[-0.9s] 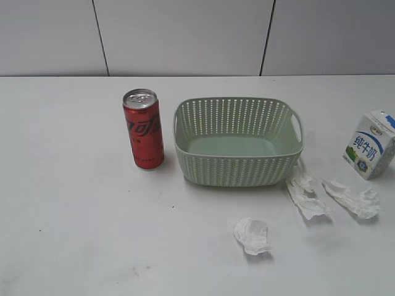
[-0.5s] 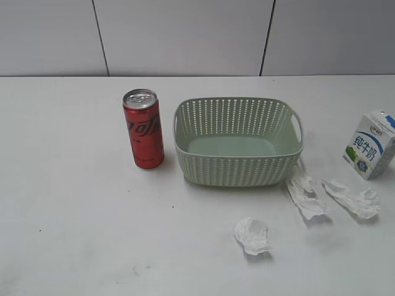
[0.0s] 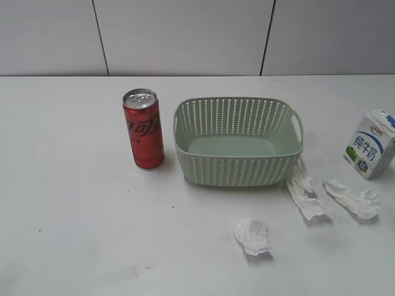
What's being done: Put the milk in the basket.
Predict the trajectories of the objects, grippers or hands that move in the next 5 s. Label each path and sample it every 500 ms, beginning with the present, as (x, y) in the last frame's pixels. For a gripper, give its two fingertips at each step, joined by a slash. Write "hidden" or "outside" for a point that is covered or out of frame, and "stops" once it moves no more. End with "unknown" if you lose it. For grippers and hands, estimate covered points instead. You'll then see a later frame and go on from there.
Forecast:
white and blue milk carton: (372, 145) (372, 145) (372, 145) (372, 145) (372, 145) (353, 71) (245, 81) (231, 131) stops
robot's right gripper: outside outside (380, 134)/outside (371, 149)/outside (374, 149)/(389, 143) (352, 72)/(368, 61) (242, 89)/(251, 74) (226, 140)/(233, 126) (226, 142)/(239, 117) (273, 74)/(300, 53) (386, 68)/outside

